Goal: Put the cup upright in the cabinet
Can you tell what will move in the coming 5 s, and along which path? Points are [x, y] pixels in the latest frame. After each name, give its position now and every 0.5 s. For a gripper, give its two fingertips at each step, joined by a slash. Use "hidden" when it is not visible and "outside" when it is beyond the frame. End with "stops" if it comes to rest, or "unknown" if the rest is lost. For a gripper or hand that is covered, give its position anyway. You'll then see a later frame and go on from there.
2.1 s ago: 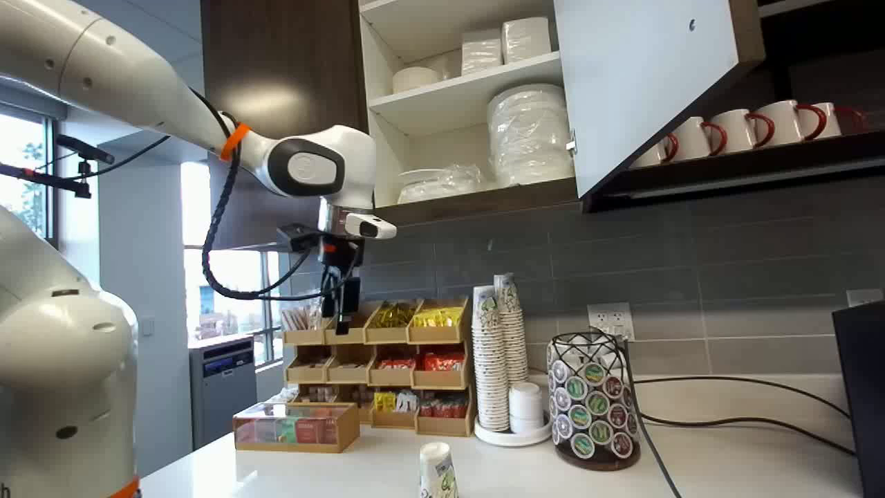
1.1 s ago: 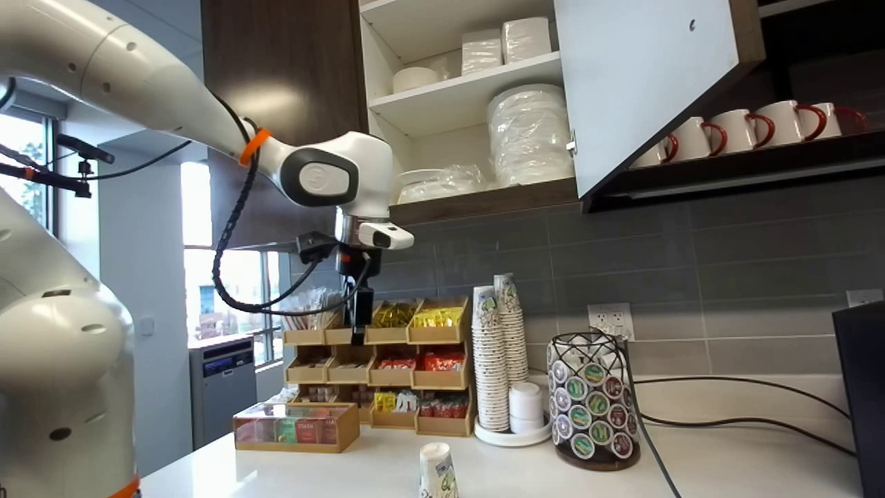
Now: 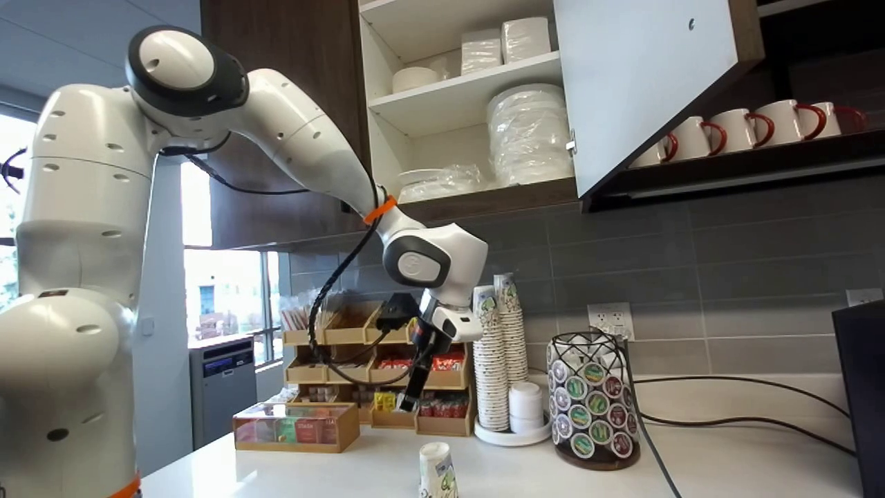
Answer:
patterned paper cup: [438, 476] [438, 476] [438, 476] [438, 476] [438, 476] [438, 476] [438, 476] [438, 476] [439, 473] [446, 462] [459, 460]
gripper: [406, 410]/[413, 385] [408, 405]/[414, 380] [406, 426]/[415, 399] [415, 450]/[427, 420] [420, 457]/[434, 426] [423, 466]/[438, 435] [429, 471]/[443, 440] [427, 470]/[439, 446] [429, 461]/[439, 440] [435, 445]/[442, 429] [446, 443]/[451, 432]

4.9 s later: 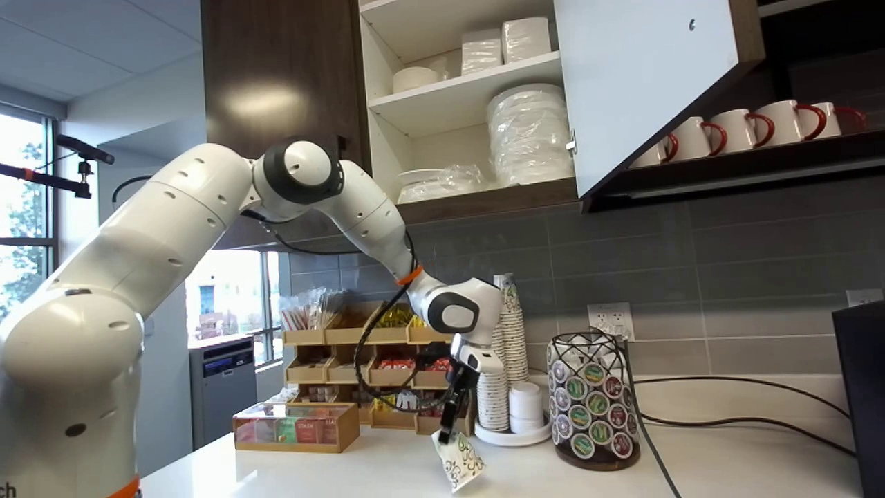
patterned paper cup: [456, 459] [475, 465] [482, 468] [489, 461] [489, 462] [488, 463] [485, 471] [484, 477] [485, 476] [485, 474] [487, 466]
gripper: [444, 442]/[449, 430] [458, 450]/[462, 441] [458, 454]/[464, 439] [459, 452]/[467, 435] [475, 438]/[485, 413] [480, 438]/[492, 412] [504, 450]/[520, 421] [496, 472]/[517, 446] [489, 483]/[513, 461] [484, 483]/[504, 467] [496, 474]/[501, 469]

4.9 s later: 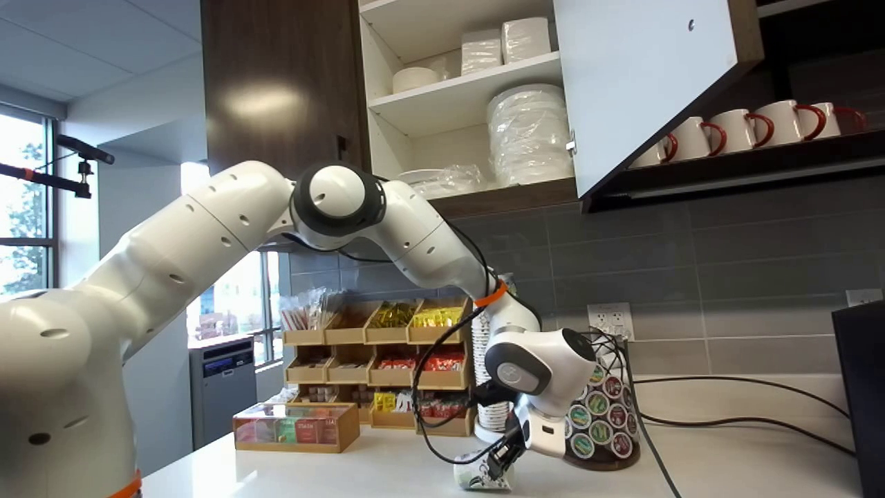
patterned paper cup: [483, 472] [499, 451] [499, 426] [491, 405] [487, 396] [485, 347] [463, 304] [440, 268] [442, 255] [447, 211] [454, 193]
gripper: [491, 479]/[500, 471] [513, 459]/[513, 458] [515, 422]/[515, 421] [496, 385]/[496, 384] [497, 382]/[497, 381] [499, 331]/[498, 330] [471, 285]/[471, 285] [453, 246]/[452, 246] [455, 241]/[454, 242] [455, 178]/[454, 178] [453, 130]/[452, 131]

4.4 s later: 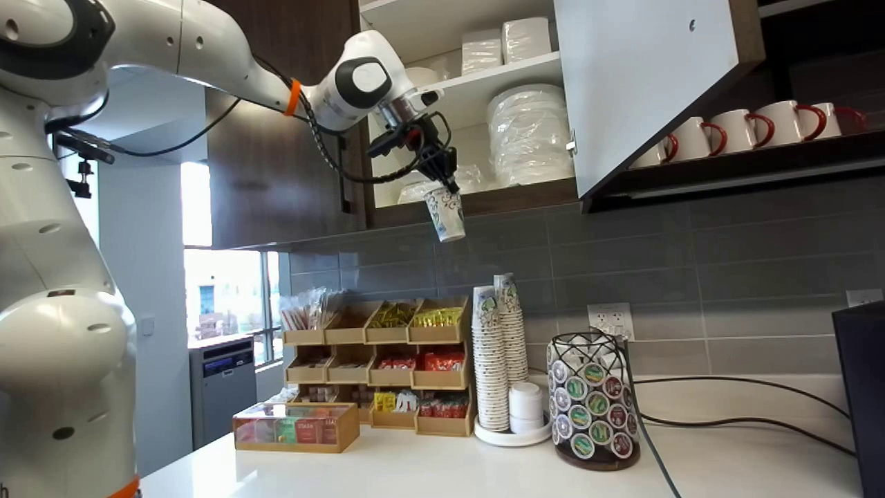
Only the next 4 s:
patterned paper cup: [445, 214] [453, 196] [460, 178] [467, 166] [472, 168] stops
gripper: [456, 191]/[455, 191] [452, 135]/[452, 136] [465, 136]/[464, 136] [479, 149]/[478, 150] [485, 151]/[484, 151] [494, 153]/[487, 154] [497, 137]/[476, 141] [486, 119]/[460, 127] [476, 120]/[449, 128]

